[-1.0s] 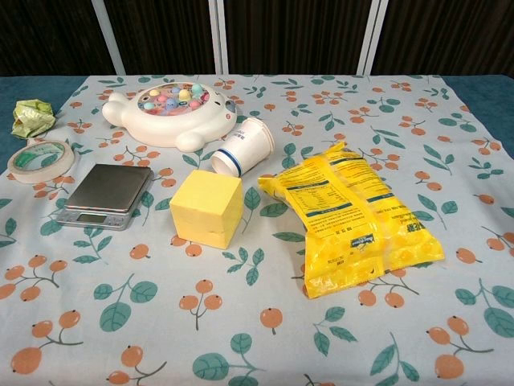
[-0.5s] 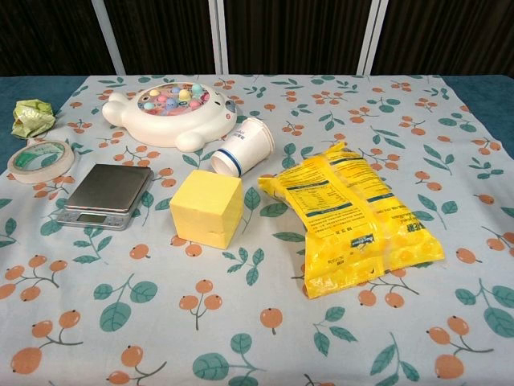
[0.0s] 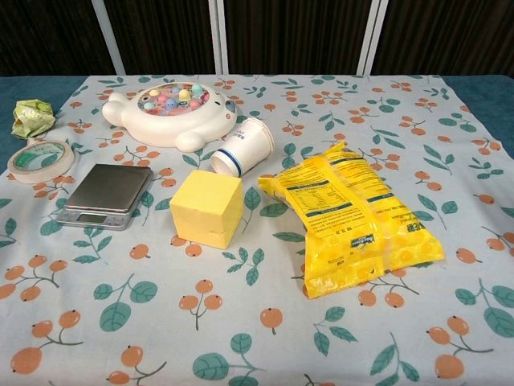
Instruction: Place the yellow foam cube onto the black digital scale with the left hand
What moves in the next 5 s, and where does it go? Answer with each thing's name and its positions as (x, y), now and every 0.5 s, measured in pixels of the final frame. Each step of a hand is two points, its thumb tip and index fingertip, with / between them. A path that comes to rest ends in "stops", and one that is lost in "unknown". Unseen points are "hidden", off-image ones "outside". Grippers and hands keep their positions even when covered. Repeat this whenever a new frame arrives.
five-fingered robot hand: outside outside (0, 189)/(16, 142) (0, 232)/(28, 193) (0, 234)/(46, 199) (1, 237)/(49, 207) (1, 243)/(57, 212) (0, 250)/(61, 214) (0, 252)/(64, 214) (0, 256)/(67, 215) (0, 259)/(69, 216)

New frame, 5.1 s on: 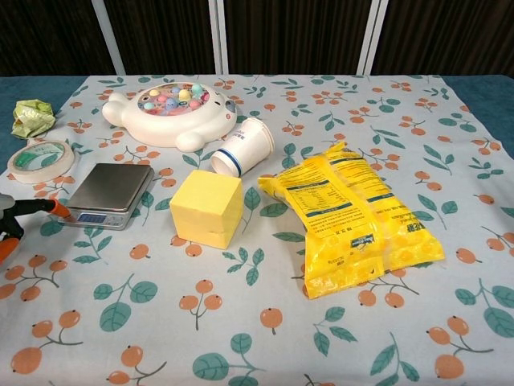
yellow foam cube: (206, 208) (206, 208) (206, 208) (206, 208) (206, 208) (205, 204) (185, 177) (125, 141) (94, 153) (96, 162) (91, 166)
five-fingered robot hand: (0, 260)/(69, 216) (14, 230)/(65, 184) (72, 162)/(132, 64) (168, 193)/(229, 109) (180, 224)/(242, 147) (190, 224)/(245, 163) (176, 191)/(216, 146) (115, 153)/(153, 106) (84, 164)/(123, 120) (86, 173)/(124, 130) (78, 179)/(122, 129)

